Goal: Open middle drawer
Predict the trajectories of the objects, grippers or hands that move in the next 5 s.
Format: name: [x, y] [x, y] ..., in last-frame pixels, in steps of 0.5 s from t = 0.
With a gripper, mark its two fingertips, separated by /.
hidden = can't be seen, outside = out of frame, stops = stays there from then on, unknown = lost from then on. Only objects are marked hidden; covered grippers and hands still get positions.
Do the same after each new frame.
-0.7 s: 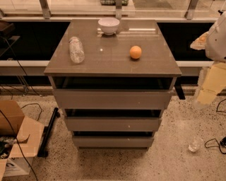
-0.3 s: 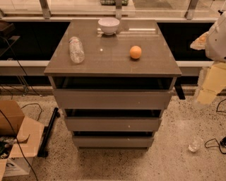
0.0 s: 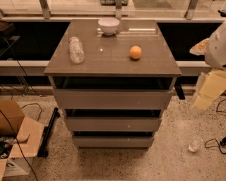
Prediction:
robot gripper: [195, 110]/[191, 52] [183, 123]/[182, 70] [174, 128]/[175, 79] [161, 131]/[166, 86] [147, 138]/[154, 98] [141, 139]/[151, 105] [138, 140]/[149, 110] [135, 142]/[147, 114] [130, 141]/[143, 116] [126, 138]/[139, 116] [124, 135]/[137, 114]

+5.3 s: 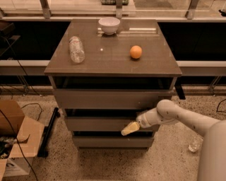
gray middle drawer: [113, 122] [113, 123] [113, 125] [113, 127] [113, 127] [113, 127] [113, 127] [113, 127] [113, 128] [113, 131] [113, 135]
robot gripper: [123, 133]/[137, 114] [124, 133]/[136, 116] [127, 131]/[134, 121] [128, 131]/[130, 125] [127, 130]/[129, 124] [127, 134]/[131, 125] [127, 138]/[133, 126] [128, 140]/[135, 128] [131, 139]/[136, 132] [134, 144]/[137, 136] [133, 153]/[139, 143]

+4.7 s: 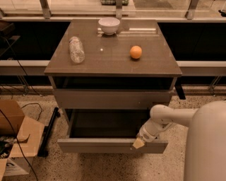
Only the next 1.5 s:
gray middle drawer: [113, 133] [113, 136] [112, 140] [112, 142]
robot gripper: [135, 146]/[138, 138] [133, 156]/[139, 145] [131, 166]/[139, 153] [129, 173]/[140, 158]

